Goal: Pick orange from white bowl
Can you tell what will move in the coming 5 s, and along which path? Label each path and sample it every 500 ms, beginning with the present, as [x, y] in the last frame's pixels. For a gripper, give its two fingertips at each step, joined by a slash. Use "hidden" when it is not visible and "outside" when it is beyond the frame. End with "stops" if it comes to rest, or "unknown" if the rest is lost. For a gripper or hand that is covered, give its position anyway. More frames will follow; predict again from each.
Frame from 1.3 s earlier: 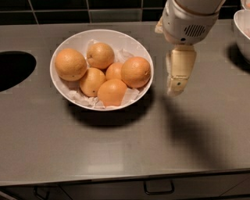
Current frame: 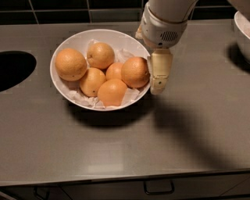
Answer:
robot gripper: [155, 93]/[138, 37] [147, 89]/[133, 45] [144, 89]/[132, 52] [142, 88]/[131, 54] [141, 88]/[131, 57] [140, 88]/[131, 57] [139, 88]/[130, 57] [137, 89]/[129, 58] [137, 90]/[129, 59] stops

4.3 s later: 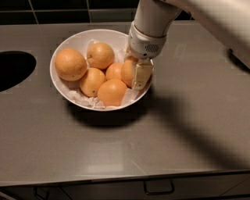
orange: [136, 72] [136, 72] [136, 72] [135, 72] [135, 71] [129, 66] [127, 61] [119, 61] [126, 68] [136, 73] [136, 73]
robot gripper: [136, 90]/[128, 60] [136, 89]/[128, 61] [136, 89]/[128, 61] [135, 89]/[128, 61] [135, 88]/[127, 60] [130, 82]/[121, 52] [127, 77]/[117, 46] [120, 65]/[114, 47] [116, 56]/[114, 52] [117, 59]/[113, 49] [120, 68]/[111, 41]

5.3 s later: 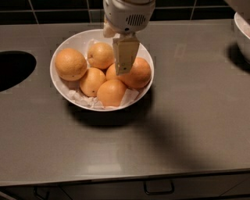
robot gripper: [122, 73]/[109, 35] [127, 78]/[113, 32] [131, 83]/[117, 28] [134, 85]/[121, 29] [133, 80]/[124, 43] [132, 78]/[126, 54] [133, 81]/[127, 57] [134, 86]/[127, 53] [134, 88]/[127, 53] [135, 88]/[128, 54] [136, 89]/[129, 56]

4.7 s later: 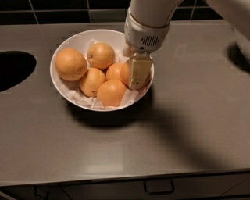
robot gripper: [135, 89]/[128, 54] [136, 90]/[129, 56] [136, 90]/[129, 57] [137, 91]/[130, 58] [137, 92]/[130, 59] [137, 93]/[131, 61] [139, 96]/[132, 64] [139, 95]/[133, 65] [139, 95]/[133, 66] [139, 94]/[133, 65] [138, 92]/[132, 62]

